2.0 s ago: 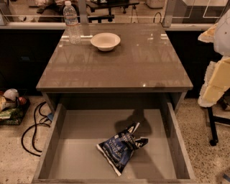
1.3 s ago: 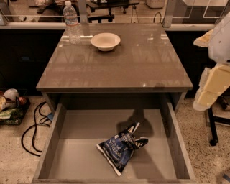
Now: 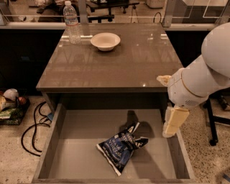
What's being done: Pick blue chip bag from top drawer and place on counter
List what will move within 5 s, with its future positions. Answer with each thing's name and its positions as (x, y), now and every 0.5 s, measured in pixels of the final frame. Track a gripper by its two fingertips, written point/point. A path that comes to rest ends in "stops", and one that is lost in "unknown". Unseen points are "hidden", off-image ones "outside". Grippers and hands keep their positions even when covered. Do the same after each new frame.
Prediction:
robot gripper with yellow fingers: (157, 78)/(167, 135) (143, 81)/(156, 134) (135, 83)/(150, 135) (135, 85)/(150, 135) (137, 92)/(153, 137) (141, 85)/(159, 142) (143, 84)/(164, 144) (144, 99)/(166, 151) (142, 107)/(161, 156) (138, 110)/(153, 158) (136, 111)/(149, 159)

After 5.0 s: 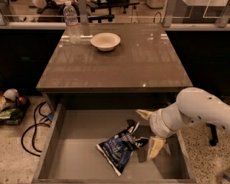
blue chip bag: (121, 147) (121, 147) (121, 147) (116, 147) (112, 147) (111, 145) (111, 144) (105, 143) (96, 141) (89, 130) (82, 107)
robot gripper with yellow fingers: (136, 111)/(149, 159) (130, 111)/(143, 157) (123, 111)/(135, 156) (120, 120)/(128, 151) (120, 128)/(123, 143) (121, 130)/(122, 142) (121, 130)/(122, 141) (117, 128)/(118, 140) (109, 125)/(110, 137) (104, 113)/(105, 125) (100, 90)/(101, 103)

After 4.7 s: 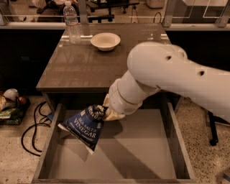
blue chip bag: (86, 125) (80, 99) (75, 68) (76, 51) (84, 37) (98, 24) (116, 10) (136, 2) (149, 17) (153, 36) (147, 50)
robot gripper with yellow fingers: (102, 107)/(103, 120) (100, 82)/(100, 95) (98, 51)/(97, 66) (99, 36)/(97, 51) (106, 24)/(104, 38) (118, 14)/(116, 26) (136, 6)/(135, 11) (155, 0)/(155, 5) (165, 14)/(163, 23) (166, 35)/(163, 44) (160, 48)/(157, 57)

